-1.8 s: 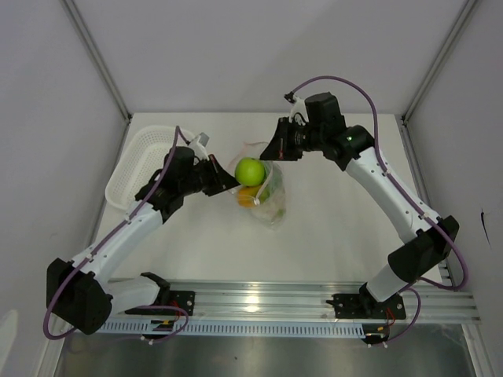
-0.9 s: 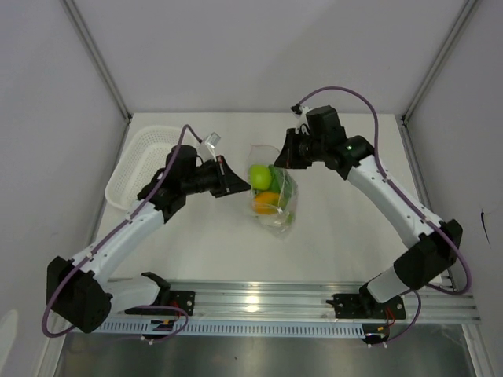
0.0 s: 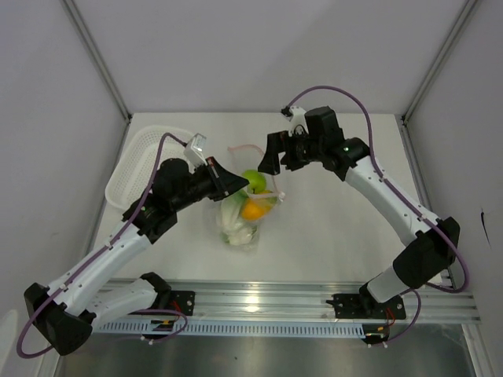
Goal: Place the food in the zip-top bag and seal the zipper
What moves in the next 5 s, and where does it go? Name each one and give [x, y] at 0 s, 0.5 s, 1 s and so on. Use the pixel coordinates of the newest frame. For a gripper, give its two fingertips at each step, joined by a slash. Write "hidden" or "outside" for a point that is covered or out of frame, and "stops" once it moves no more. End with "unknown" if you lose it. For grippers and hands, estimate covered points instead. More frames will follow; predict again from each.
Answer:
clear zip-top bag: [249, 200] [248, 198] [248, 197] [248, 197] [248, 196] [254, 184] [249, 188] stops
green apple: [253, 181] [255, 180] [257, 179] [258, 179] [259, 178] [250, 168] [251, 173] stops
orange mango: [258, 206] [259, 203] [259, 203] [259, 202] [260, 200] [261, 188] [257, 196] [255, 200] stops
pale green cabbage: [231, 212] [232, 210] [233, 209] [233, 207] [234, 206] [249, 204] [242, 209] stops
white cauliflower: [240, 234] [240, 233] [240, 233] [240, 232] [240, 232] [270, 216] [260, 222] [255, 225] stops
green pepper: [248, 192] [247, 191] [247, 190] [248, 190] [249, 189] [246, 182] stops
robot's left gripper: [248, 181]/[248, 181] [246, 177]/[246, 177] [247, 176]/[247, 176] [247, 175]/[247, 175] [248, 174]/[248, 174] [237, 177]/[237, 177] [224, 183]/[224, 183] [224, 183]/[224, 183] [226, 183]/[226, 183] [228, 182]/[228, 182] [230, 181]/[230, 181]
robot's right gripper: [259, 168]/[280, 162] [283, 187]/[301, 176] [275, 197]/[289, 188] [271, 194]/[280, 188] [273, 190]/[274, 190] [266, 169]/[266, 169] [264, 192]/[265, 189] [260, 199]/[265, 190] [255, 194]/[259, 187] [256, 193]/[258, 191] [257, 194]/[257, 193]

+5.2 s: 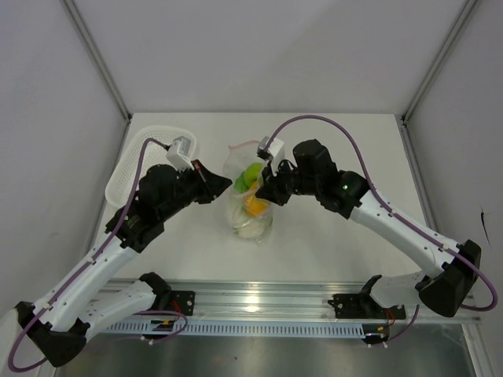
clear zip-top bag: [250, 191] [251, 203] [256, 216] [262, 228] [261, 230] [256, 230] [251, 230] stops
green apple: [255, 175] [240, 181] [235, 194] [241, 202] [238, 206] [230, 210] [223, 221] stops
orange mango: [256, 200] [252, 204] [257, 213] [261, 222] [261, 222] [257, 221] [252, 220] stops
pale green cabbage: [240, 212] [244, 221] [249, 232] [253, 242] stops
white cauliflower: [254, 226] [266, 236] [273, 244] [280, 254] [277, 257] [275, 253] [274, 250] [275, 248] [275, 246] stops
green pepper: [244, 184] [242, 197] [241, 208] [246, 216] [245, 218] [241, 220] [237, 224] stops
robot's left gripper: [230, 180]/[230, 180] [211, 166]/[232, 177] [249, 168]/[255, 205] [262, 184]/[257, 218] [265, 194]/[260, 216] [261, 204]/[260, 212] [257, 208]/[257, 208] [255, 206]/[255, 206] [256, 205]/[256, 205] [257, 204]/[257, 204] [254, 197]/[256, 207]
robot's right gripper: [257, 193]/[257, 193] [256, 184]/[256, 183] [260, 198]/[260, 197] [262, 205]/[262, 204] [262, 207]/[262, 207] [265, 204]/[265, 203] [262, 206]/[269, 189] [267, 210]/[278, 190] [264, 201]/[266, 195] [260, 204]/[261, 199] [257, 207]/[257, 207]

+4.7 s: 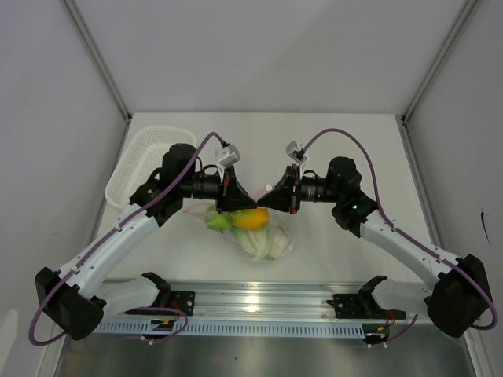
clear zip-top bag: [250, 226] [251, 230] [251, 232] [251, 232] [251, 232] [252, 232] [253, 231] [259, 228] [269, 220] [267, 213] [259, 210]
green apple: [219, 221] [220, 224] [220, 226] [219, 226] [219, 226] [219, 225] [221, 220] [228, 217] [239, 214] [241, 217] [238, 219]
orange mango: [251, 218] [249, 223] [248, 226] [246, 227] [246, 226] [244, 225] [245, 222] [252, 216] [266, 210] [268, 203] [262, 200]
pale green cabbage: [253, 240] [255, 242] [257, 244] [257, 245] [256, 244] [256, 243] [256, 241] [262, 238] [274, 233] [276, 226] [269, 222]
white cauliflower: [275, 243] [278, 243] [280, 244] [280, 244] [279, 244] [279, 245] [280, 246] [286, 246] [297, 241] [291, 234] [274, 230]
green pepper: [233, 221] [234, 224] [235, 226] [234, 226] [233, 226] [233, 225] [235, 223] [241, 220] [253, 216] [255, 212] [250, 208]
robot's left gripper: [257, 204]/[257, 204] [252, 192]/[254, 204] [264, 192]/[264, 198] [264, 195]/[263, 199] [262, 196]/[262, 201] [262, 197]/[262, 197] [261, 197]/[261, 197] [260, 197]/[260, 197] [246, 198]/[246, 198] [236, 200]/[236, 200] [234, 207]/[234, 207]
robot's right gripper: [257, 203]/[257, 203] [257, 210]/[257, 210] [255, 216]/[255, 216] [253, 215]/[253, 215] [252, 213]/[252, 213] [250, 213]/[250, 213] [252, 208]/[252, 208] [257, 200]/[257, 200] [272, 190]/[272, 190] [295, 177]/[295, 177] [283, 186]/[286, 178]

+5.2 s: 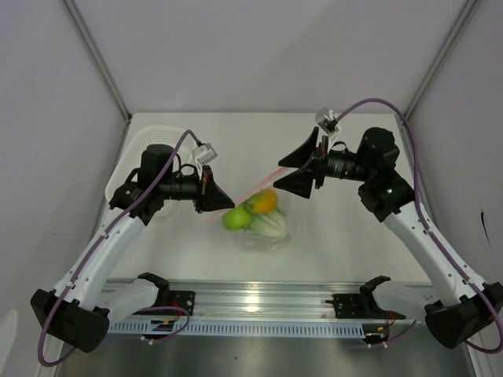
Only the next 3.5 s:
clear zip-top bag: [257, 212] [251, 220] [254, 220] [256, 221] [259, 222] [262, 222] [280, 195] [295, 190]
green apple: [237, 218] [232, 219] [231, 219] [231, 219] [235, 217] [239, 212] [264, 179] [292, 168]
orange mango: [262, 201] [258, 205] [261, 210] [262, 213] [267, 216] [271, 220] [287, 197] [307, 190]
pale green cabbage: [267, 224] [258, 229] [256, 232] [255, 234] [256, 235] [254, 234] [265, 208] [282, 196]
white cauliflower: [270, 232] [253, 239] [256, 240] [258, 240] [260, 240] [261, 240] [267, 229] [273, 220]
green pepper: [249, 209] [245, 213] [246, 215] [247, 216] [250, 217] [255, 215] [275, 191] [293, 187]
robot's left gripper: [234, 204]/[234, 204] [235, 201]/[235, 201] [235, 202]/[235, 202] [235, 203]/[235, 203] [223, 201]/[223, 201] [217, 196]/[219, 199] [196, 175]/[216, 198] [203, 187]/[221, 208]
robot's right gripper: [274, 182]/[279, 163] [239, 200]/[240, 186] [237, 211]/[236, 203] [237, 207]/[237, 207] [252, 203]/[252, 203] [251, 202]/[251, 202] [277, 165]/[277, 165] [315, 159]/[315, 159]

